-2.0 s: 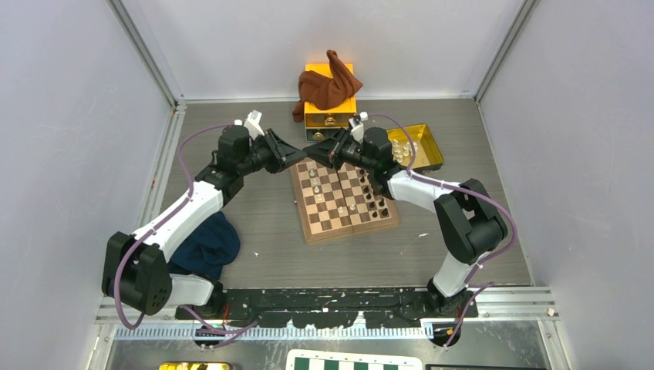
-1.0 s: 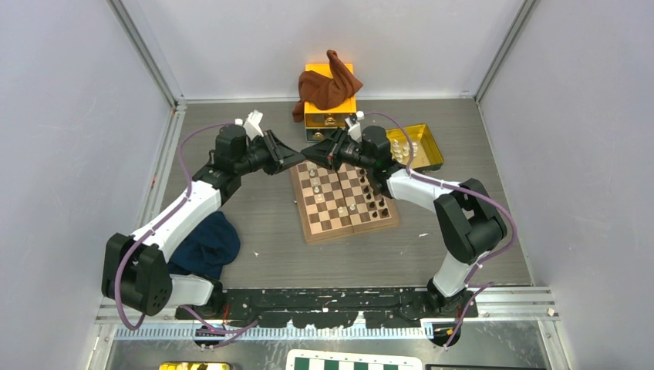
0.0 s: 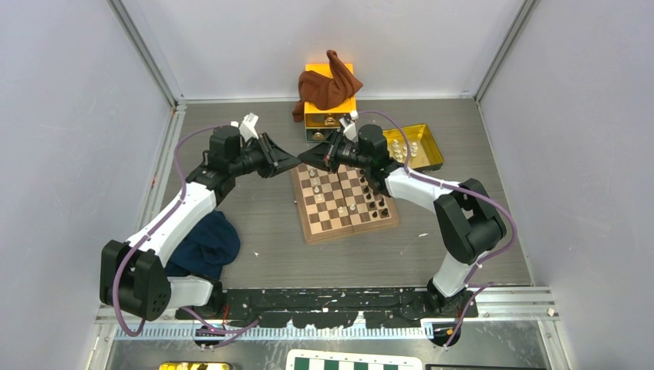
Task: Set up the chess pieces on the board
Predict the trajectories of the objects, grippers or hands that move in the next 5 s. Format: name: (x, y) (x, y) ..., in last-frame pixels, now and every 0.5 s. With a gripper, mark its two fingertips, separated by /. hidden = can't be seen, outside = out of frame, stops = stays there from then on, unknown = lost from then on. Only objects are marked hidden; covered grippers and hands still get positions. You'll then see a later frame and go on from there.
white pawn: hidden (288, 153) (289, 156) (291, 168) (299, 177) (309, 186) (312, 187) hidden hidden hidden (314, 191)
robot's left gripper: (296, 162)/(298, 160) (288, 158)/(291, 156) (288, 161)/(290, 159) (287, 171)/(290, 171) (304, 188)/(305, 189) (310, 191)/(311, 191) stops
robot's right gripper: (300, 158)/(300, 158) (305, 157)/(305, 157) (311, 166)/(311, 166) (318, 159)/(321, 160) (318, 165)/(322, 166) (316, 180)/(319, 182) (312, 181)/(314, 183) (312, 186)/(315, 188) stops

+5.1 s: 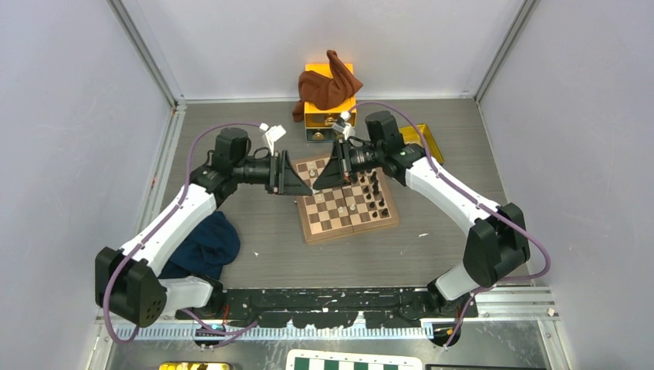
robot's left gripper: (306, 191)/(312, 191) (277, 188)/(292, 187) (256, 198)/(273, 194) (250, 205)/(268, 201) (251, 208)/(268, 204) (251, 209)/(269, 205) (251, 210)/(269, 206) (251, 211)/(269, 207) stops
robot's right gripper: (314, 186)/(315, 187) (322, 191)/(324, 191) (331, 212)/(332, 211) (322, 209)/(323, 209) (321, 206)/(322, 205) (322, 203)/(323, 202) (322, 203)/(323, 203) (322, 205)/(323, 204) (320, 207)/(325, 205) (321, 206)/(328, 203) (327, 199)/(334, 197)

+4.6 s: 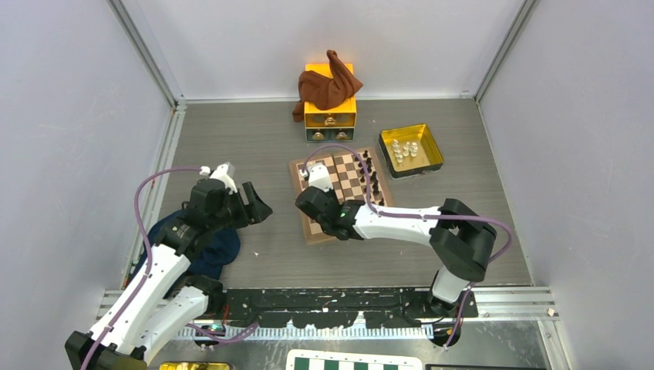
robot's right gripper: (320, 204)/(327, 201) (331, 201)/(338, 199) (339, 204)/(346, 202) (338, 205)/(344, 204) (339, 205)/(343, 204) (340, 205)/(342, 204) (331, 211)/(332, 211) (325, 212)/(326, 212) stops

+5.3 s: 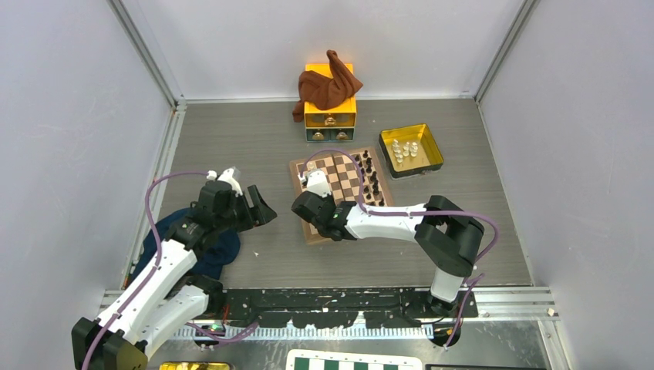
robot's right gripper: (321, 212)/(326, 210) (321, 212)/(326, 210) (321, 211)/(327, 209) (320, 212)/(326, 209) (318, 209)/(326, 206) (336, 201)/(349, 198) (348, 203)/(361, 201) (349, 202)/(360, 201) (352, 202)/(355, 201) (353, 202)/(353, 202) (336, 215)/(336, 215)

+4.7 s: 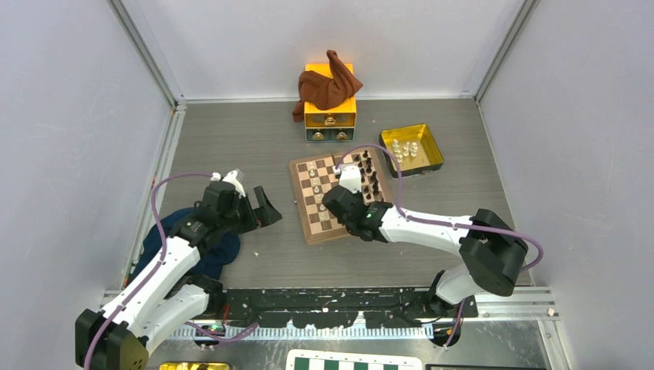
robot's left gripper: (255, 223)/(280, 215) (255, 222)/(280, 215) (255, 223)/(280, 215) (255, 223)/(280, 215) (255, 224)/(280, 216) (255, 224)/(280, 216) (255, 225)/(280, 217) (256, 225)/(280, 217) (256, 224)/(280, 216) (264, 197)/(289, 187) (271, 186)/(295, 176)
robot's right gripper: (345, 206)/(345, 206) (329, 220)/(329, 220) (325, 219)/(325, 219) (325, 220)/(325, 220) (324, 220)/(326, 219) (322, 221)/(329, 219) (324, 222)/(331, 219) (323, 222)/(331, 219) (319, 218)/(329, 214) (358, 138)/(371, 138) (381, 133)/(392, 135)

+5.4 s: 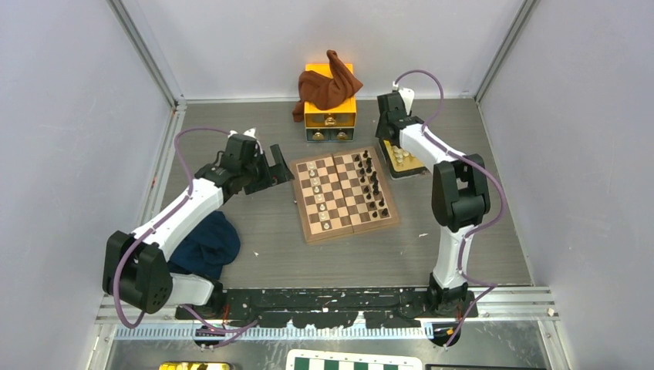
robot's right gripper: (386, 133)/(397, 135) (390, 132)/(400, 134) (392, 134)/(401, 137) (392, 137)/(402, 140) (392, 140)/(399, 143) (394, 142)/(399, 143) (396, 142)/(400, 143) (399, 137)/(403, 138) (397, 122)/(401, 123) (344, 109)/(349, 109) (308, 147)/(313, 145)

